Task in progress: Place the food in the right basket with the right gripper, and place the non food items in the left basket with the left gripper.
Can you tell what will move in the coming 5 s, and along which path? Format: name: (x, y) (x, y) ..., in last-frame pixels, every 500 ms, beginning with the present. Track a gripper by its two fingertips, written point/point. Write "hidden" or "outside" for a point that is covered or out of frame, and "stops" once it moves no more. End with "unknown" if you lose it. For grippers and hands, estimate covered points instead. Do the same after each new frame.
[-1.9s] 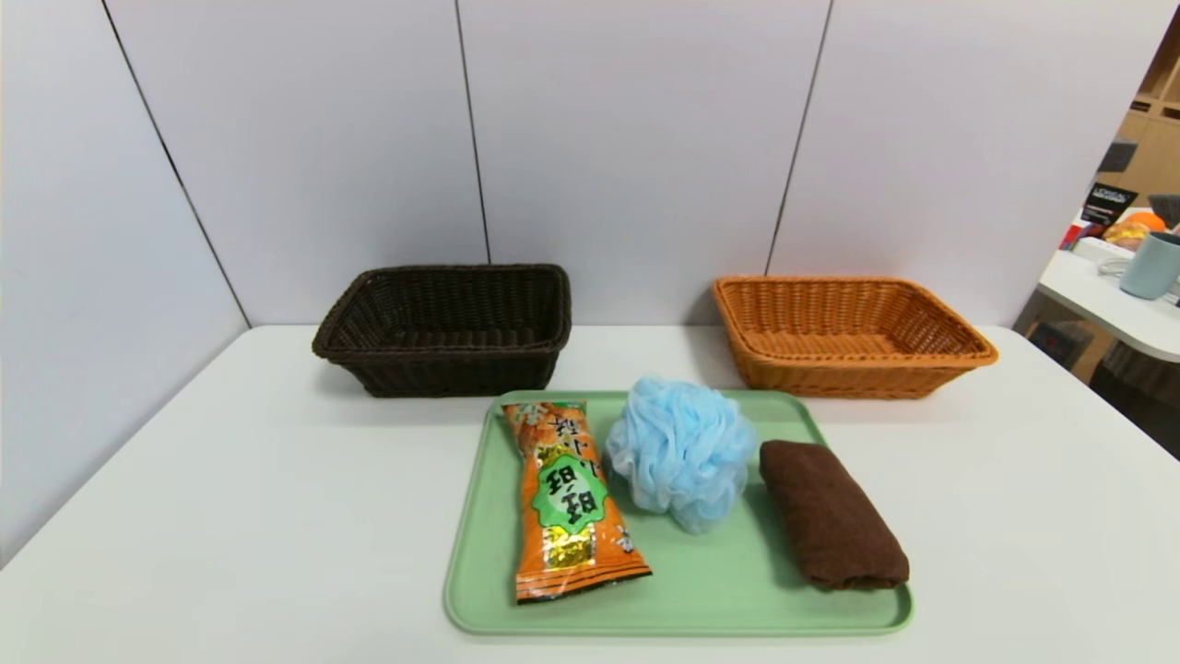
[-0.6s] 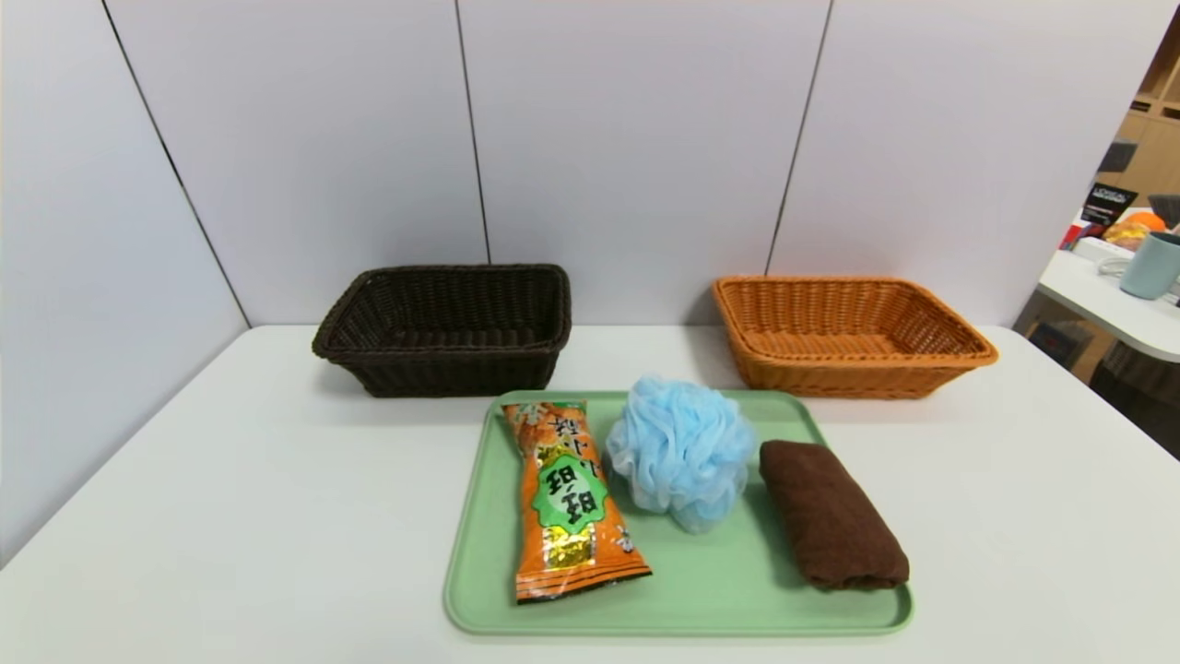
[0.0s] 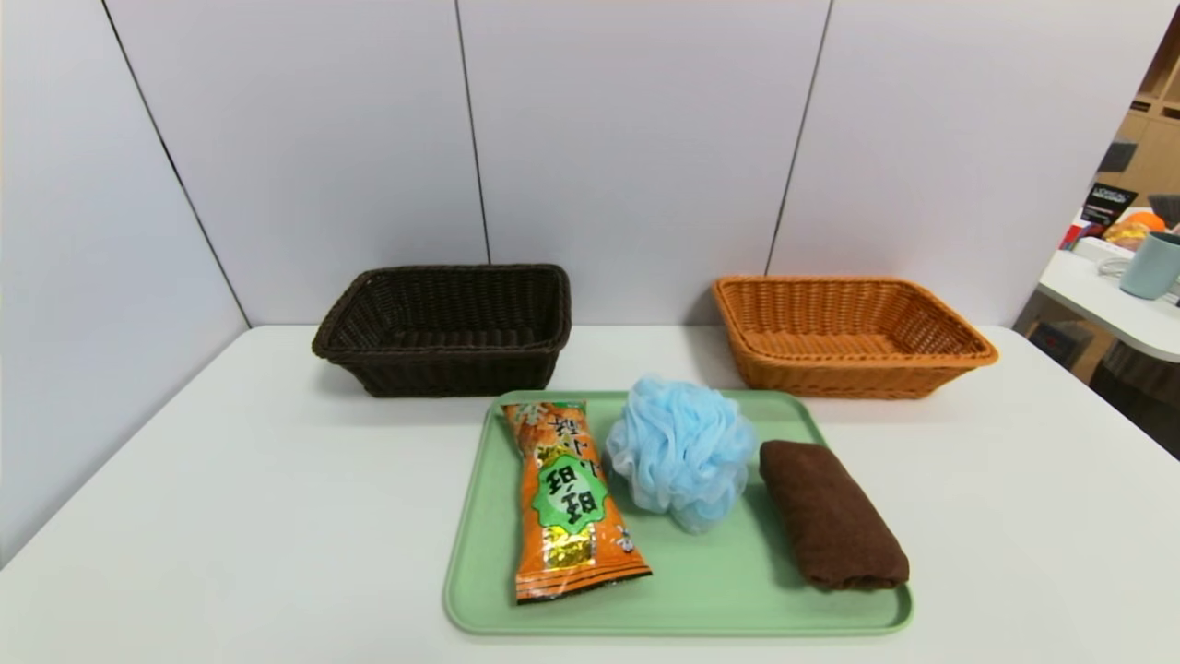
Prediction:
robot's left gripper: outside outside outside (40, 229)/(173, 269) (354, 311)/(451, 379) (560, 356)/(652, 434) (625, 377)/(711, 443) (678, 390)/(765, 458) (675, 400)/(754, 468) (682, 404)/(758, 469) (684, 411)/(758, 473)
robot's right gripper: outside outside outside outside (1171, 171)/outside (1169, 185)/outside (1123, 282)/outside (1060, 348)/outside (1055, 349)/(1175, 343) (1056, 353)/(1175, 346) (1065, 361)/outside

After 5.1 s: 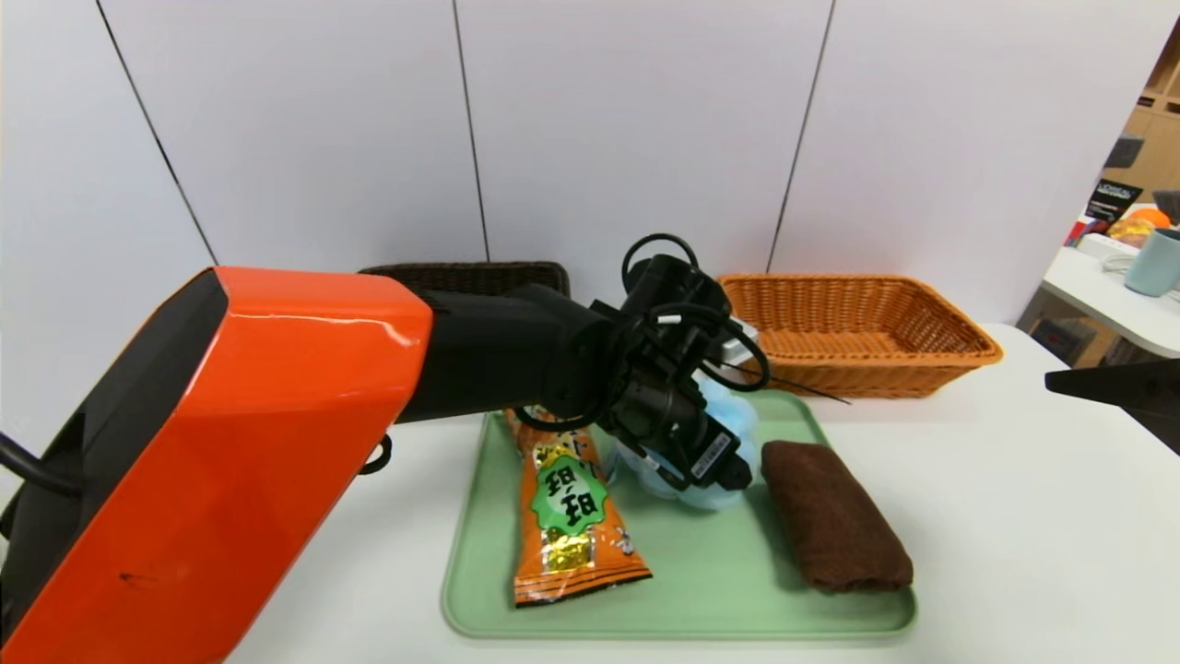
blue mesh bath sponge: (684, 441) (686, 436) (688, 432) (690, 428) (695, 398) (640, 260) (417, 175) (398, 232) (398, 262) (412, 277) (450, 308)
robot's left gripper: (685, 412)/(758, 473) (687, 412)/(759, 472) (688, 416)/(746, 464) (693, 423)/(724, 448) (692, 390)/(726, 415) (650, 259)/(691, 278) (416, 167)/(452, 173) (387, 223)/(417, 226) (390, 251)/(427, 255) (384, 253)/(441, 259) (377, 253)/(443, 261)
robot's right gripper: (1066, 361)/outside (1074, 373)/outside (1084, 382)/outside (1089, 386)/outside (1088, 409)/outside (1085, 423)/outside (1084, 429)/outside (1092, 438)/outside (1097, 428)/outside (1097, 429)/outside (1121, 397)/outside

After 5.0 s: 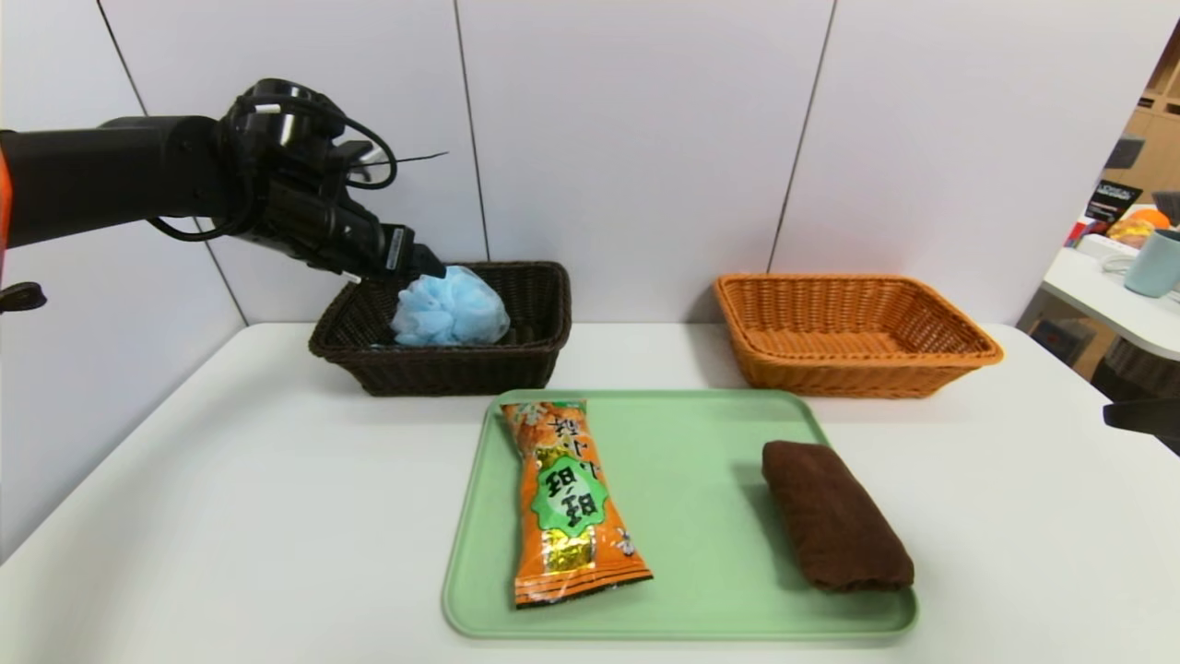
robot's left gripper: (377, 253)/(443, 261) (328, 249)/(410, 256) (261, 253)/(360, 262) (180, 280)/(296, 288) (135, 322)/(260, 328) (34, 369)/(176, 368) outside/(135, 417) outside/(131, 425) stops
robot's right gripper: (1121, 397)/outside (984, 272)/(1099, 252) (729, 313)/(842, 285) (579, 411)/(691, 373) (528, 435)/(641, 416) (517, 435)/(622, 418) (507, 455)/(606, 434) (510, 467)/(604, 439) (512, 479)/(604, 448) stops

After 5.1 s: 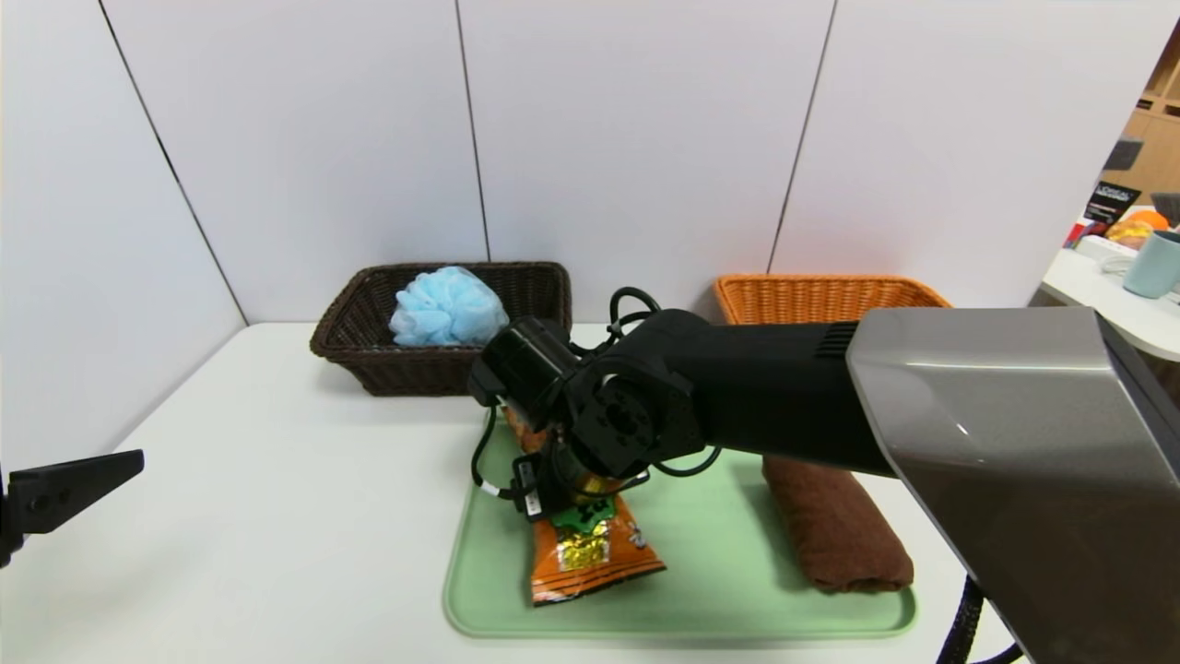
orange snack packet: (575, 502) (575, 497) (575, 486) (593, 460) (646, 405) (779, 275) (852, 218) (856, 238) (843, 247) (850, 250) (851, 271)
robot's left gripper: outside/(130, 434) outside/(130, 435) outside/(131, 434) outside/(133, 435) (56, 407)/(193, 422) (140, 365)/(263, 386) (168, 360)/(287, 383) stops
robot's right gripper: (523, 480)/(603, 451) (550, 469)/(576, 459) (551, 456)/(573, 447) (549, 446)/(570, 438) (603, 379)/(626, 372) (763, 252)/(786, 249) (853, 178)/(875, 179) (853, 214)/(871, 222) (838, 217)/(848, 233) (847, 223)/(854, 240) (855, 251)/(863, 267)

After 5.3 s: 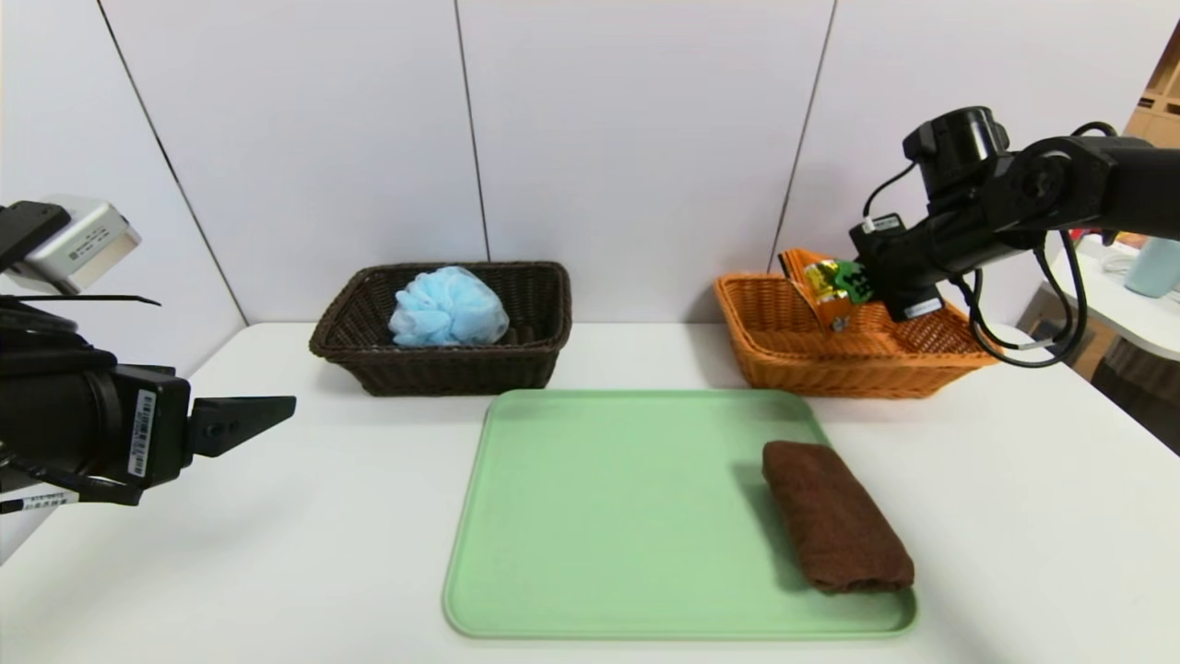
orange snack packet: (852, 286) (819, 320) stops
robot's right gripper: (856, 259)/(864, 275) (851, 256)/(871, 295) (847, 248)/(877, 307) (848, 217)/(882, 287) (825, 180)/(906, 239) (854, 259)/(967, 259) (862, 397)/(971, 374) (808, 448)/(913, 428) (782, 473)/(882, 450) (774, 482)/(874, 463) (768, 493)/(866, 474)

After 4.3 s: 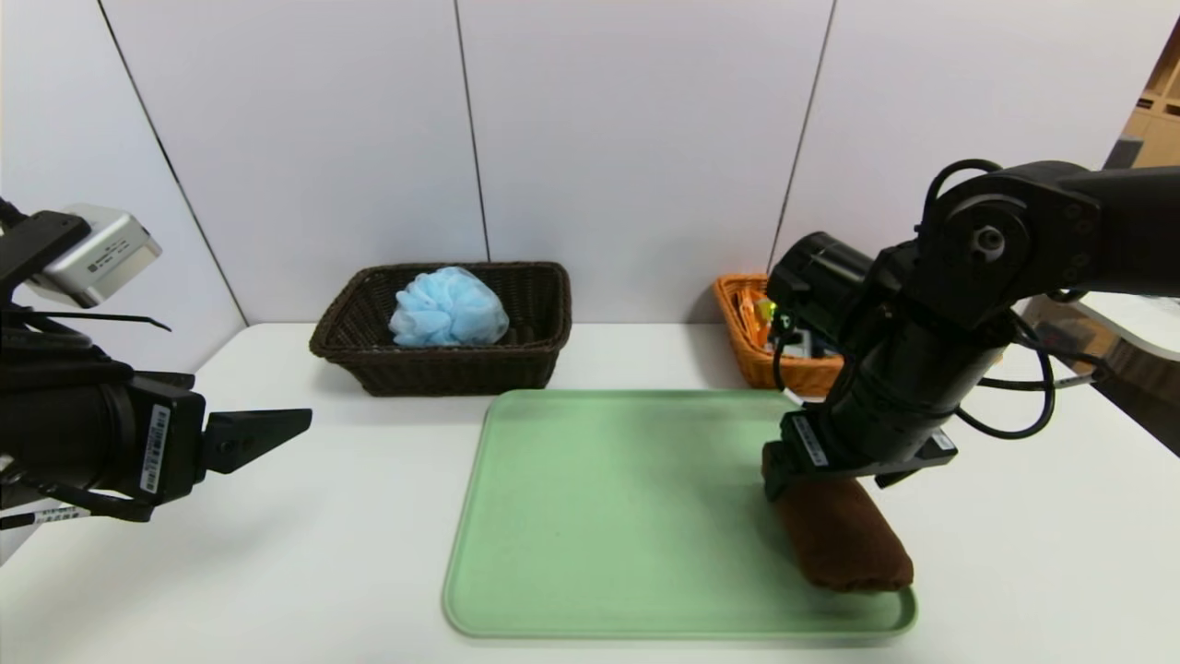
rolled brown towel: (833, 516) (833, 516) (833, 516) (833, 516) (833, 516) (833, 516) (833, 516) (833, 516) (832, 517) (829, 520) (798, 489)
robot's right gripper: (777, 478)/(878, 458) (769, 490)/(868, 471) (765, 495)/(863, 476) (769, 492)/(866, 474) (769, 490)/(865, 473) (772, 486)/(869, 465) (756, 480)/(854, 460) (752, 489)/(848, 470) (762, 488)/(840, 473) (794, 483)/(813, 480) (784, 463)/(803, 460)

